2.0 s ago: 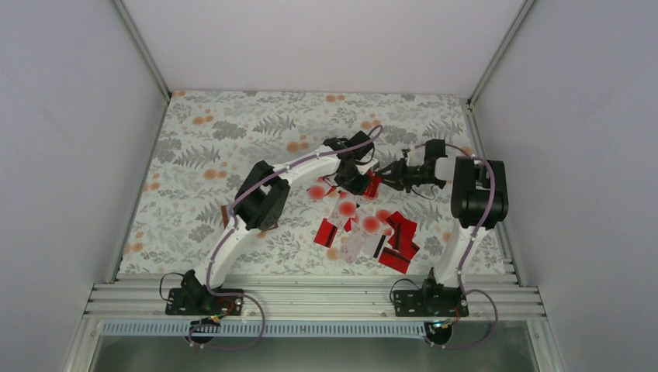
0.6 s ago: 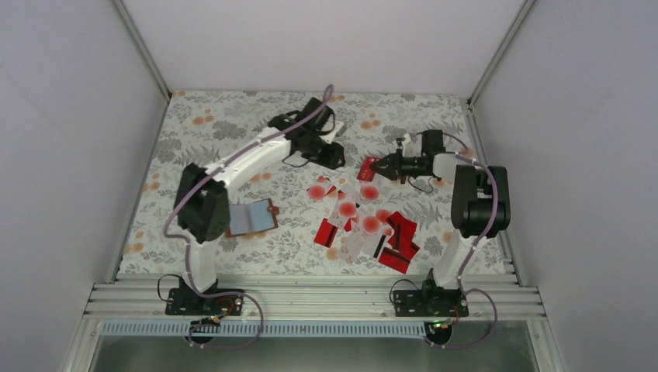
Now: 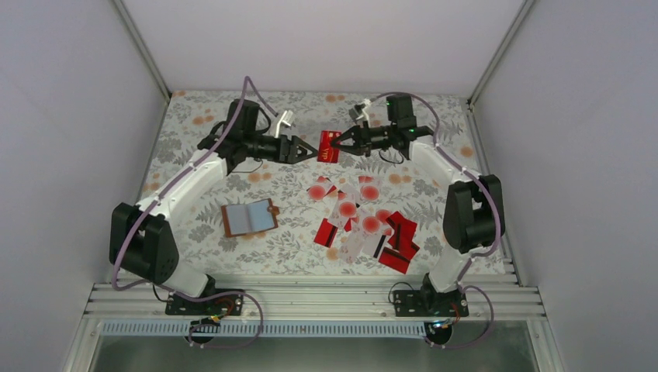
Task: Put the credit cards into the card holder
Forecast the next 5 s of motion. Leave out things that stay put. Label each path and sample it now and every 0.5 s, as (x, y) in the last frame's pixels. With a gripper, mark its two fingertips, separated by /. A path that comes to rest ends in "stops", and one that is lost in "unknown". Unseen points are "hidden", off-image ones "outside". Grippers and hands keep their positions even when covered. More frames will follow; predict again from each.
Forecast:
red VIP credit card: (329, 146) (312, 139) (299, 139) (296, 140) (294, 138) (282, 148) (247, 190) (240, 218) (241, 218) stops
robot's left gripper: (307, 152)/(316, 152) (297, 146)/(300, 146) (297, 142)/(297, 142) (290, 140)/(291, 140) (289, 142)/(290, 141) (277, 149)/(277, 149) (243, 190)/(243, 190) (238, 220)/(239, 220) (239, 218)/(240, 218) stops
robot's right gripper: (331, 145)/(331, 145) (313, 138)/(313, 138) (299, 139)/(299, 139) (298, 139)/(298, 139) (296, 136)/(296, 136) (291, 136)/(293, 141) (275, 177)/(283, 181) (267, 197)/(276, 198) (277, 213)/(286, 213) stops

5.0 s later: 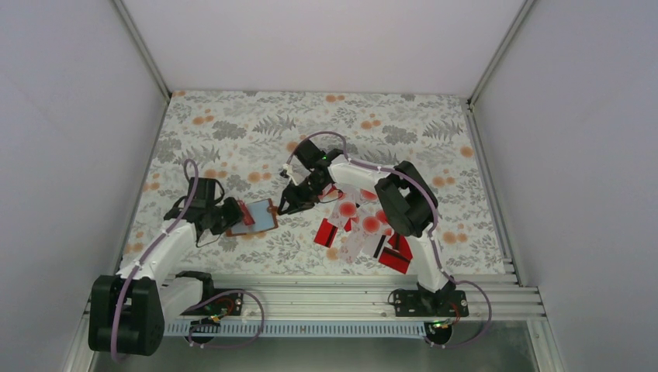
red VIP credit card: (245, 214) (248, 216) (252, 218) (260, 219) (261, 221) (262, 222) (263, 223) (266, 221) (270, 219) stops
brown card holder with clear sleeves: (250, 218) (251, 218) (255, 218) (262, 220) stops
robot's left gripper: (242, 214)/(242, 214) (245, 218)/(245, 217) (249, 220)/(249, 220) (260, 220)/(260, 220) (261, 222)/(261, 222) (262, 225)/(262, 224) (263, 225)/(263, 225) (266, 224)/(266, 224) (269, 221)/(269, 221) (270, 219)/(272, 218) (264, 222)/(269, 219)
robot's right gripper: (279, 214)/(288, 213) (282, 219)/(291, 218) (285, 225)/(293, 224) (291, 219)/(299, 219) stops

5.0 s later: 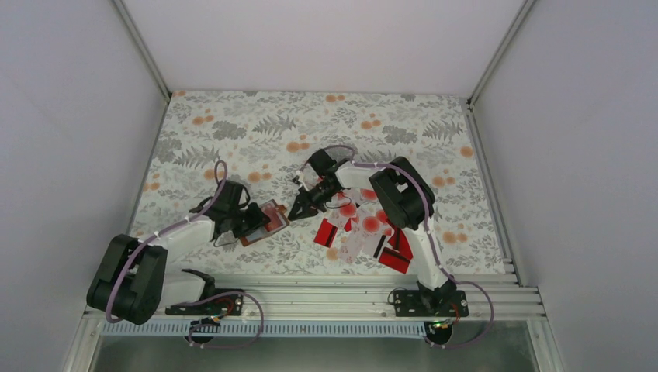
red VIP credit card: (271, 217) (267, 219) (269, 220) (277, 217) (281, 216) stops
brown card holder with clear sleeves: (261, 223) (256, 226) (257, 226) (265, 222) (269, 219) (271, 218) (271, 218) (270, 219) (272, 219) stops
robot's left gripper: (263, 223)/(268, 220) (254, 228)/(269, 220) (257, 227)/(269, 221) (268, 223)/(274, 221) (273, 216)/(277, 214) (261, 211)/(269, 209) (262, 220)/(268, 219) (269, 223)/(270, 223) (271, 223)/(271, 223) (274, 221)/(274, 221) (277, 219)/(277, 219)
robot's right gripper: (289, 219)/(290, 219) (289, 217)/(289, 218) (289, 217)/(290, 217) (290, 216)/(291, 216) (292, 215)/(293, 216) (304, 200)/(305, 200) (295, 204)/(300, 204) (284, 215)/(293, 216) (283, 217)/(292, 217) (285, 217)/(294, 217) (281, 214)/(288, 214)

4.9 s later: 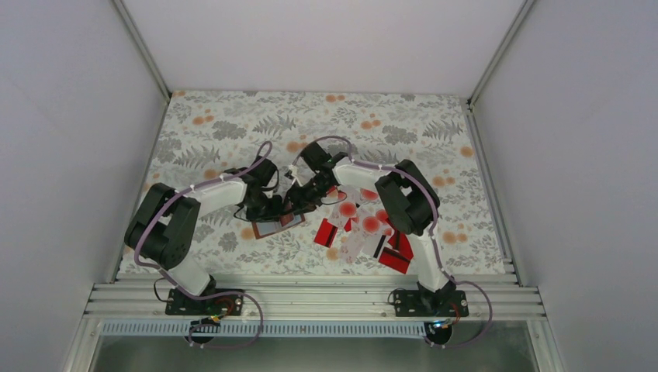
red VIP credit card: (286, 216) (284, 216) (274, 218) (268, 218) stops
robot's left gripper: (277, 219)/(277, 219) (268, 216)/(268, 216) (262, 208)/(262, 208) (244, 184)/(246, 183) (226, 163)/(249, 162) (271, 177)/(291, 178) (314, 193)/(323, 193) (334, 200)/(337, 200) (334, 205)/(337, 205) stops
robot's right gripper: (281, 214)/(289, 215) (279, 213)/(286, 214) (277, 211)/(284, 213) (234, 206)/(241, 206) (259, 164)/(270, 163) (345, 177)/(358, 181) (353, 187)/(364, 193) (353, 193)/(363, 200) (351, 195)/(361, 203) (349, 197)/(359, 204) (345, 198)/(355, 203)

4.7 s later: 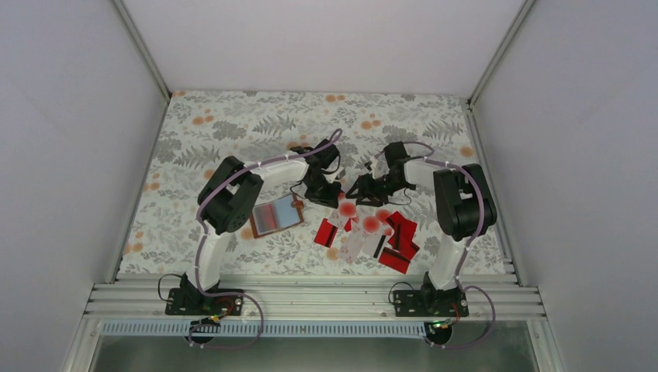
white card with red circles: (344, 212) (343, 213) (342, 212) (342, 212) (344, 214) (342, 209) (340, 202) (335, 192) (323, 157) (310, 123) (297, 110)
robot's left gripper: (335, 207)/(337, 207) (336, 207)/(338, 207) (335, 209)/(336, 209) (337, 211)/(338, 211) (338, 211)/(339, 211) (337, 212)/(339, 212) (328, 207)/(331, 207) (294, 169)/(305, 169) (267, 145)/(283, 141) (281, 131)/(288, 128) (284, 122)/(286, 118)
robot's right gripper: (346, 197)/(357, 202) (344, 200)/(353, 205) (341, 196)/(348, 201) (339, 197)/(345, 202) (343, 203)/(348, 207) (344, 209)/(345, 209) (342, 210)/(343, 211) (336, 191)/(337, 192) (328, 157)/(329, 157) (314, 129)/(314, 129) (294, 109)/(294, 110)

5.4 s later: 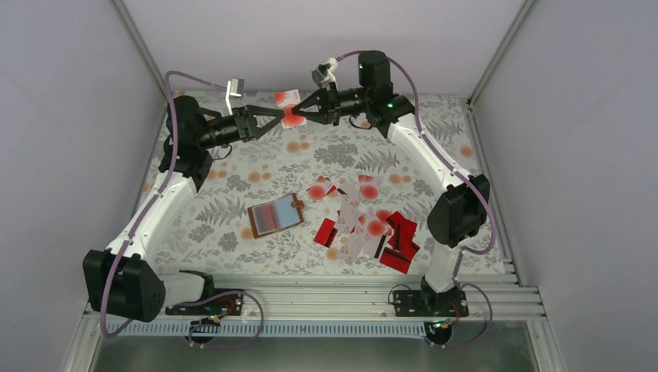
white card with red circles: (290, 108) (289, 111) (287, 114) (285, 119) (272, 151) (265, 190) (264, 228) (267, 224) (269, 219) stops
robot's left gripper: (282, 116)/(283, 114) (282, 118)/(282, 116) (282, 117)/(282, 115) (282, 118)/(282, 118) (270, 136)/(270, 136) (260, 199)/(261, 199) (262, 226)/(262, 226) (265, 221)/(265, 221) (267, 218)/(268, 217) stops
robot's right gripper: (293, 113)/(293, 114) (291, 115)/(291, 116) (290, 119)/(290, 120) (290, 121)/(290, 122) (290, 133)/(296, 141) (290, 176)/(300, 181) (288, 194)/(297, 197) (287, 201)/(296, 205) (290, 209)/(297, 212) (292, 216)/(299, 219) (294, 220)/(301, 222)

